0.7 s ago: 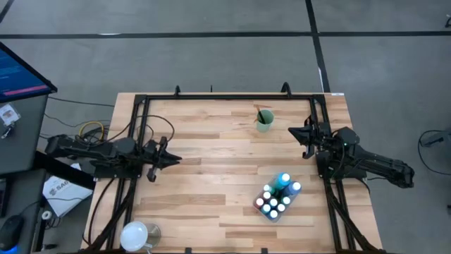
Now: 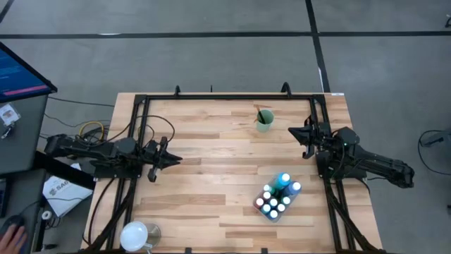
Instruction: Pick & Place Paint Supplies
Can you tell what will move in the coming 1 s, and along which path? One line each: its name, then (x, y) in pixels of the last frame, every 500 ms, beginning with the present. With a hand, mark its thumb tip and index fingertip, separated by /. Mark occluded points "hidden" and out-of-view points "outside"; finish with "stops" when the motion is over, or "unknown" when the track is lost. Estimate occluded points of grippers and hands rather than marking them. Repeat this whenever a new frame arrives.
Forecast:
human hand: (0, 238)/(13, 226) (0, 233)/(16, 224) (1, 229)/(16, 225)

